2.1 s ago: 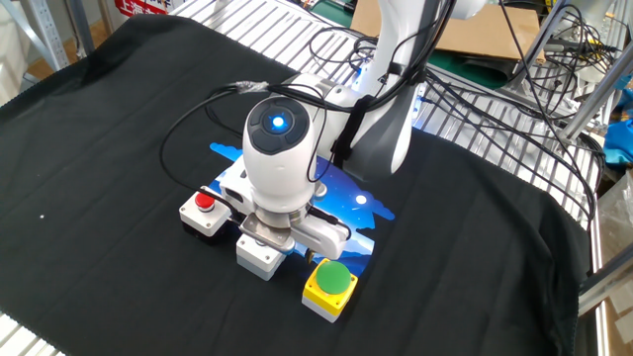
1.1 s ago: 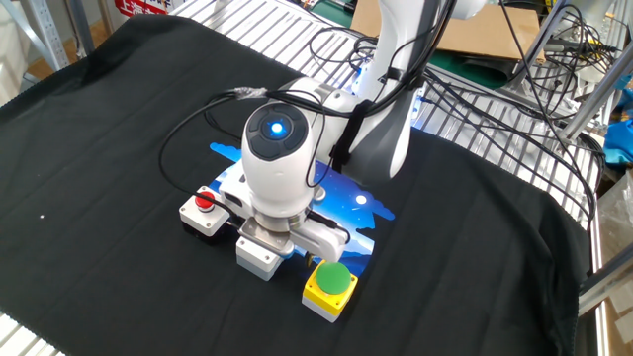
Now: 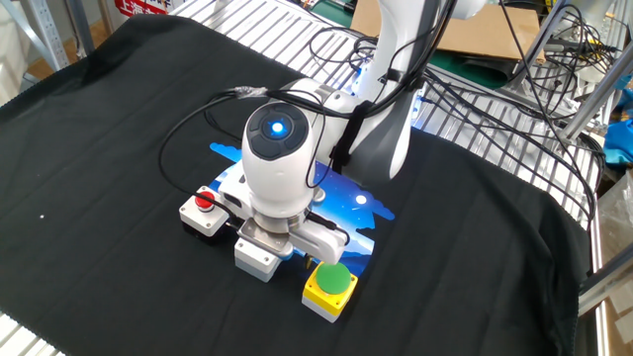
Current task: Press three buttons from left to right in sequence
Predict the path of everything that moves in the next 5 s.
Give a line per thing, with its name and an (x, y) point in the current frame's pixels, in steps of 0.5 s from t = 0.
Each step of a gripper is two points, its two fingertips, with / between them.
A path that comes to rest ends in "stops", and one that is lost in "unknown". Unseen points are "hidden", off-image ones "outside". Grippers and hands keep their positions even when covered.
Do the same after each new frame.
gripper: (264, 242)/(305, 263) (266, 233)/(307, 255) (267, 228)/(307, 251) (274, 226)/(316, 249) (282, 230)/(324, 254) (292, 231)/(334, 255) (292, 231)/(334, 255) (292, 231)/(334, 255) (314, 243)/(314, 243) (321, 255)/(321, 255) (323, 260)/(323, 260)

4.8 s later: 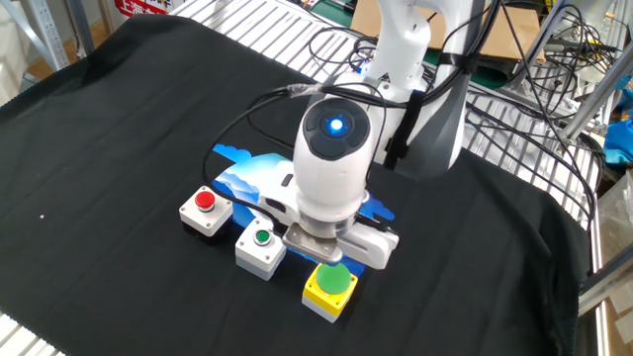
gripper: (321, 258)/(321, 258) (339, 265)/(339, 265) (339, 268)/(339, 268) (333, 274)/(333, 274) (334, 278)/(334, 278) stops

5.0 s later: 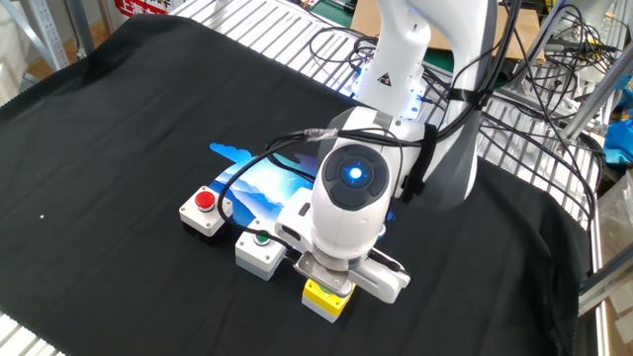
gripper: (333, 279)/(333, 279) (332, 282)/(332, 282) (332, 283)/(332, 283) (329, 283)/(329, 283) (329, 283)/(329, 283) (334, 276)/(334, 276) (335, 267)/(335, 267) (327, 253)/(327, 253) (308, 223)/(308, 223) (297, 192)/(297, 192) (297, 185)/(297, 185)

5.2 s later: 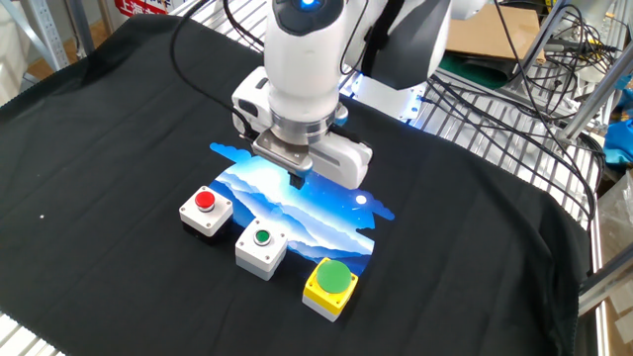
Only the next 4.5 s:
gripper: (297, 185)/(297, 185) (288, 168)/(288, 168) (276, 148)/(276, 148) stops

